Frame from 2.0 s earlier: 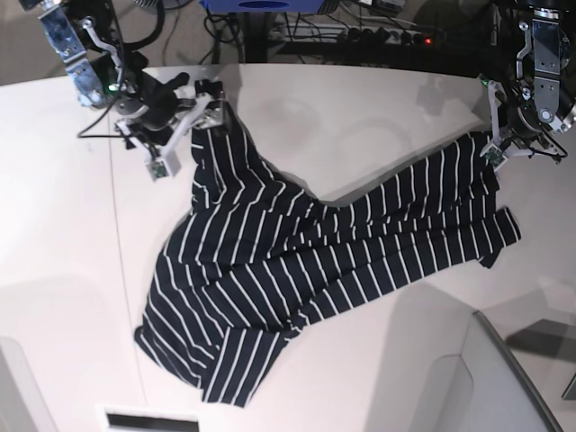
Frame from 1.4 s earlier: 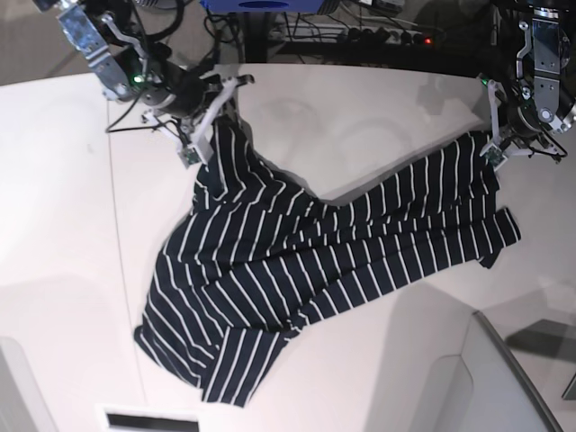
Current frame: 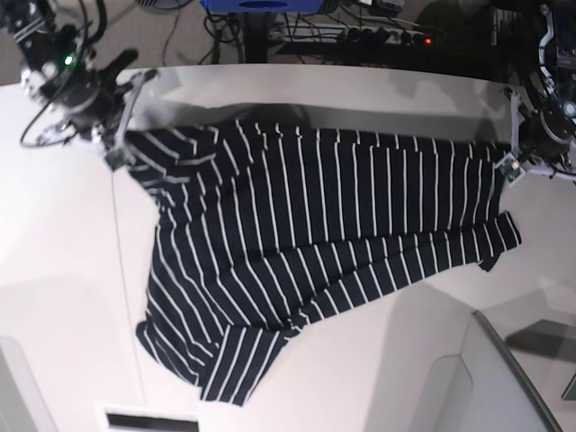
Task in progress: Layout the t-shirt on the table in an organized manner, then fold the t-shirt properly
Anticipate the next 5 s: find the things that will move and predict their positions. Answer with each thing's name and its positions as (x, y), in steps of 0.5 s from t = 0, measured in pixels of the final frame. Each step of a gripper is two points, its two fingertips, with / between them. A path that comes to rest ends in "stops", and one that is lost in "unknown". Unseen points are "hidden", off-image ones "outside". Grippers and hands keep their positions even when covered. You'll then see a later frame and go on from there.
navy striped t-shirt: (297, 229) (300, 276) (296, 340) (284, 361) (255, 297) (271, 232) (272, 239) (264, 264) (250, 283) (244, 296) (247, 279)
robot's left gripper: (525, 161)/(524, 159) (531, 257)/(530, 255) outside outside (517, 258)/(516, 256) (511, 139)/(510, 138) (503, 164)/(502, 163) (483, 291)/(482, 289) outside (463, 300)/(462, 298) (482, 236)/(481, 234)
robot's right gripper: (130, 134)/(128, 135) (50, 234)/(48, 235) (15, 392)/(13, 393) (5, 416)/(4, 417) (86, 201)/(85, 203) (115, 123)/(114, 124) (119, 134)/(117, 136) (85, 274)/(84, 275) outside (64, 252)/(63, 253) (70, 190)/(69, 191)

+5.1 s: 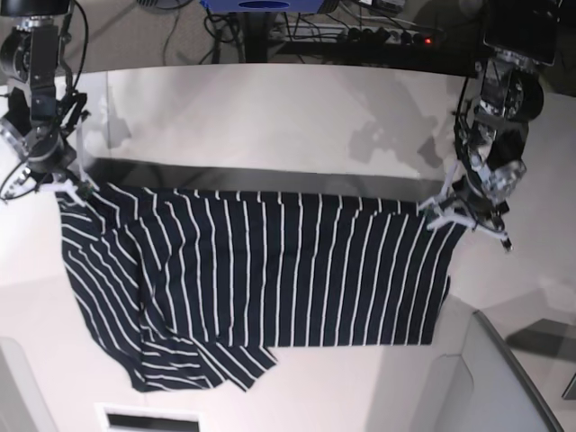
navy striped t-shirt: (248, 274) (252, 243) (275, 360) (255, 297) (263, 290) (275, 351) (282, 377) (270, 404) (250, 426) (254, 394) (267, 338)
robot's left gripper: (477, 216)/(476, 215) (489, 188)/(488, 187) outside (490, 289)/(489, 288) (507, 300)/(506, 298) outside outside outside outside outside (509, 338)/(508, 337)
robot's right gripper: (68, 179)/(67, 180) (83, 162)/(82, 163) (9, 406)/(8, 407) (50, 229)/(49, 230) (50, 265)/(49, 266) (7, 417)/(6, 418) outside outside outside outside (34, 275)/(33, 276)

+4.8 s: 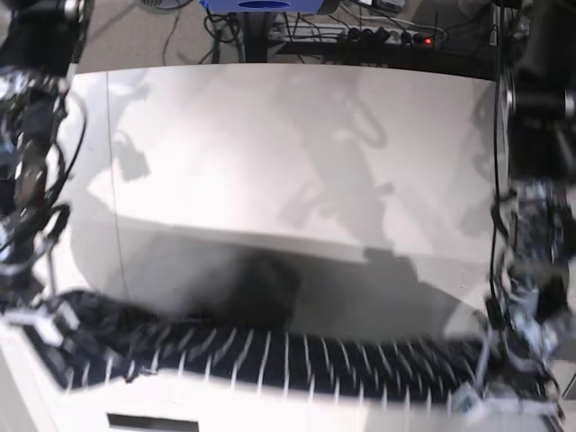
navy striped t-shirt: (265, 358) (270, 307) (275, 257) (275, 234) stops
robot's left gripper: (518, 408)/(517, 407) (497, 235)/(496, 234) (485, 164)/(484, 162) (484, 137)/(483, 135) (527, 183)/(504, 156) (521, 166)/(498, 140) (479, 222)/(478, 221) (452, 232)/(451, 232) (443, 220)/(442, 220) stops
robot's right gripper: (21, 330)/(20, 330) (67, 203)/(66, 204) (84, 141)/(83, 142) (86, 119)/(78, 124) (63, 156)/(16, 171) (78, 108)/(32, 123) (95, 159)/(48, 177) (134, 176)/(88, 193) (151, 173)/(123, 183) (125, 158)/(124, 158) (138, 204)/(137, 204)

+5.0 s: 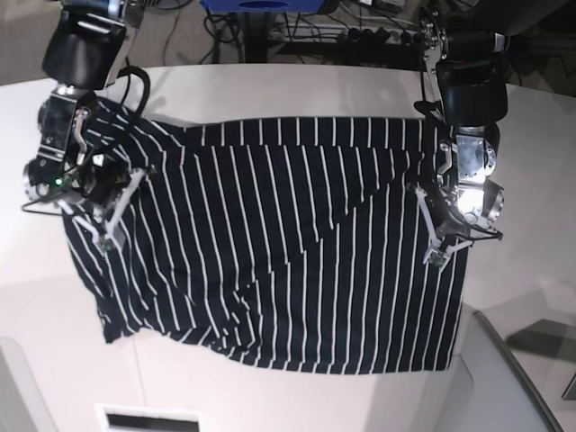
navy striped t-shirt: (272, 237) (269, 230) (268, 228) (268, 228) (265, 224) (253, 216) stops
robot's left gripper: (443, 221)/(443, 220) (446, 219)/(446, 218) (466, 221)/(465, 220) (474, 205)/(474, 204) (473, 197)/(472, 196) (472, 203)/(472, 202) (462, 232)/(462, 232) (474, 220)/(474, 219) (493, 206)/(492, 205) (385, 221)/(384, 220) (343, 234)/(342, 234)
robot's right gripper: (138, 204)/(137, 204) (123, 160)/(122, 160) (110, 154)/(109, 155) (102, 218)/(101, 218) (84, 186)/(83, 186) (63, 202)/(62, 202) (43, 300)/(17, 285) (73, 289)/(49, 269) (62, 274)/(62, 273) (64, 286)/(63, 285) (42, 277)/(42, 277)

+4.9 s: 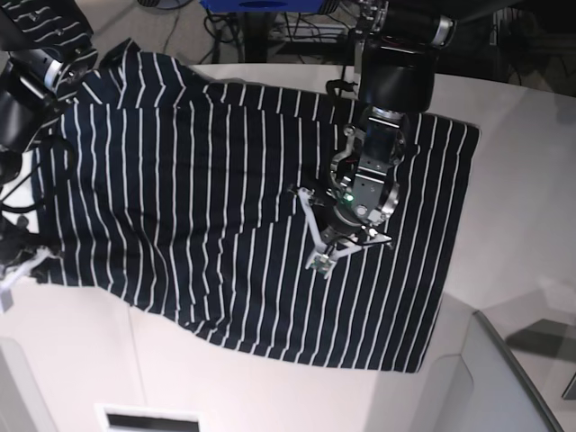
navy striped t-shirt: (250, 216) (270, 211) (286, 206) (284, 207) (273, 211) (261, 216) (253, 220) (248, 226) (244, 229) stops
robot's left gripper: (329, 233)/(329, 232) (388, 219)/(387, 218) (403, 240)/(403, 240) (447, 240)/(447, 240) (472, 221)/(472, 221) (475, 225)/(475, 225) (474, 259)/(474, 259) (471, 258)/(470, 258) (490, 240)/(489, 241) (510, 147)/(470, 153) (507, 124)/(469, 134)
robot's right gripper: (49, 281)/(48, 281) (50, 230)/(49, 230) (73, 187)/(72, 187) (90, 254)/(60, 253) (101, 250)/(82, 246) (72, 291)/(71, 291) (87, 343)/(86, 343) (61, 348)/(44, 343) (46, 311)/(5, 294) (55, 178)/(21, 157) (82, 130)/(51, 111)

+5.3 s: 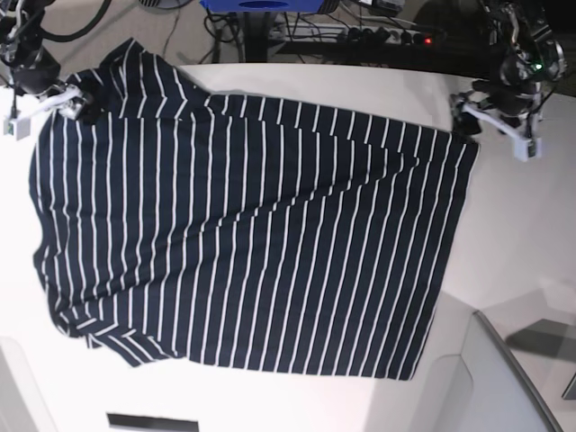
robot's left gripper: (497, 131)/(458, 139) (492, 197)/(469, 196) (462, 174)/(462, 174) (483, 184)/(473, 170) (483, 176)/(473, 162) (473, 170)/(462, 157) (459, 154)/(458, 152) (466, 171)/(465, 170) (504, 181)/(494, 170) (492, 185)/(472, 162) (466, 175)/(455, 163)

